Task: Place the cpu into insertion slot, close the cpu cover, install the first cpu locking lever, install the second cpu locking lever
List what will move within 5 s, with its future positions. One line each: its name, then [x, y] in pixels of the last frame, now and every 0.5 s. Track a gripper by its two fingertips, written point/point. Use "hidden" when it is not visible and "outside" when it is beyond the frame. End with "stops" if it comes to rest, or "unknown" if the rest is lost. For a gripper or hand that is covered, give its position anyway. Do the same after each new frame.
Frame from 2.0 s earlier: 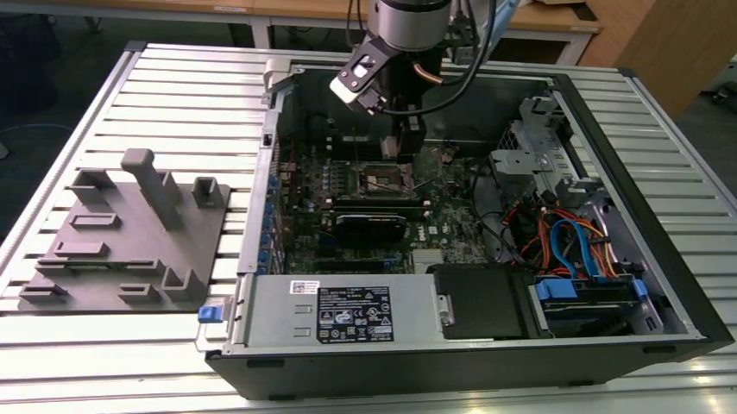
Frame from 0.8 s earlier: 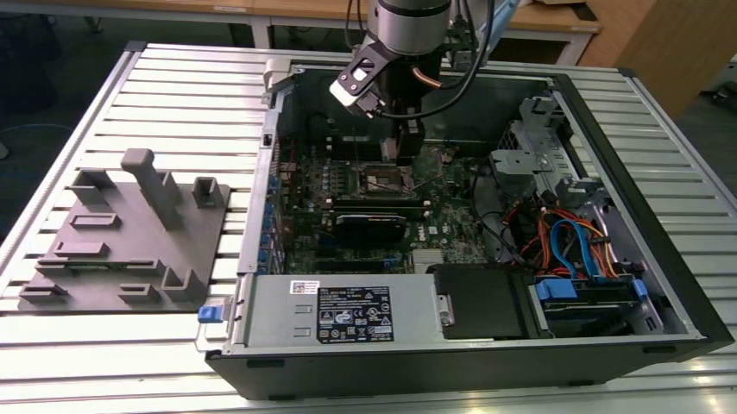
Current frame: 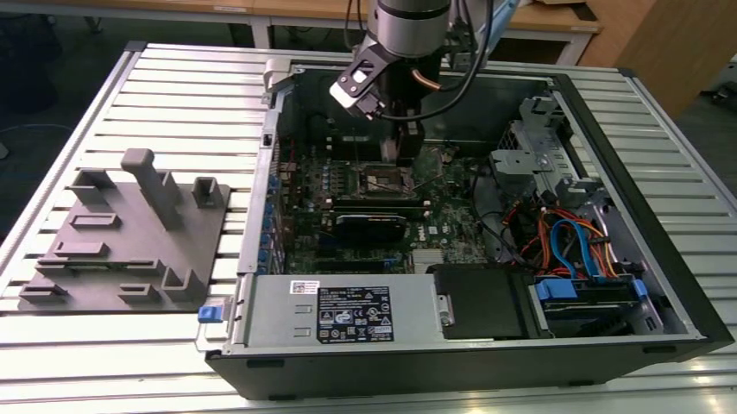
square silver CPU: [397, 151] [397, 154] [395, 158] [391, 163] [389, 165] [388, 167] stops
gripper: [400, 174]/[397, 152] [399, 178]/[396, 156] [399, 181]/[395, 160] [393, 185]/[390, 163] [392, 187]/[388, 166] [391, 189]/[388, 167] stops

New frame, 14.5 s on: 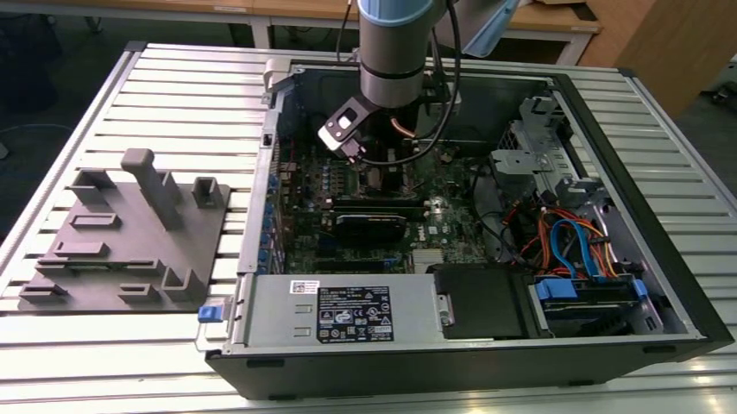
gripper: [385, 201]/[383, 177] [385, 199]/[383, 175] [385, 197]/[383, 173] [385, 195]/[383, 170] [385, 194]/[382, 170] [385, 194]/[382, 169] [385, 192]/[382, 167] [385, 191]/[382, 168] [384, 187]/[383, 174] [384, 181]/[383, 179] [383, 180]/[383, 180]

